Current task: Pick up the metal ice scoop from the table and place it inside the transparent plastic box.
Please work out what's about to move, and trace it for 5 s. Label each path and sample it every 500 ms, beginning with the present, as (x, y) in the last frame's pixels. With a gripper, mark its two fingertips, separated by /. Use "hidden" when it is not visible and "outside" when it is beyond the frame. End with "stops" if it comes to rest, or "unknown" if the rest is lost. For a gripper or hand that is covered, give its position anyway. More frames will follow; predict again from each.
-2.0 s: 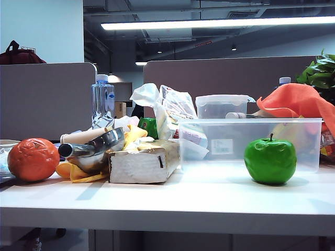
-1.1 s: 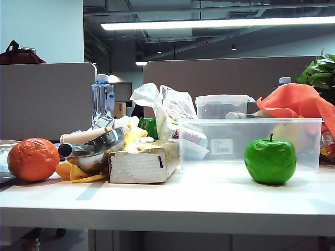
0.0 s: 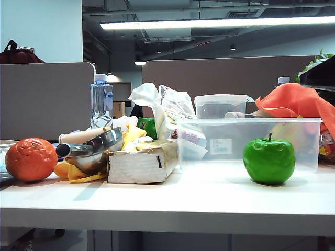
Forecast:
metal ice scoop: (93, 150) (93, 150) (93, 150) (99, 144) (123, 89) (163, 69) (221, 94) (253, 75) (248, 108) (248, 148) (248, 149)
robot's left gripper: outside (38, 114)/(76, 68) (53, 163)/(99, 135) (78, 165)/(85, 160) (107, 102)/(113, 96) (136, 74)/(140, 72) (174, 94)/(175, 97) (204, 82)/(205, 86) (200, 111)/(200, 115) (197, 104)/(198, 120) (183, 105)/(183, 106)
robot's right gripper: (300, 79)/(300, 79) (299, 81)/(299, 81) (299, 81)/(299, 81) (299, 81)/(299, 81) (299, 81)/(299, 81) (299, 81)/(299, 81) (299, 81)/(299, 81) (300, 81)/(300, 81) (300, 81)/(300, 81) (306, 84)/(306, 84) (334, 91)/(334, 91)

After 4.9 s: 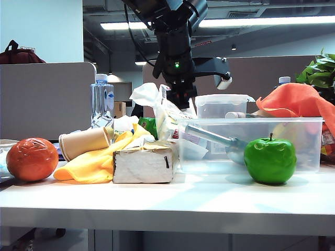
robot's left gripper: (184, 104)/(185, 114) (178, 48)/(179, 49) outside outside outside outside outside outside outside outside outside
robot's right gripper: (332, 91)/(332, 91) (334, 91)/(334, 91) outside outside outside stops

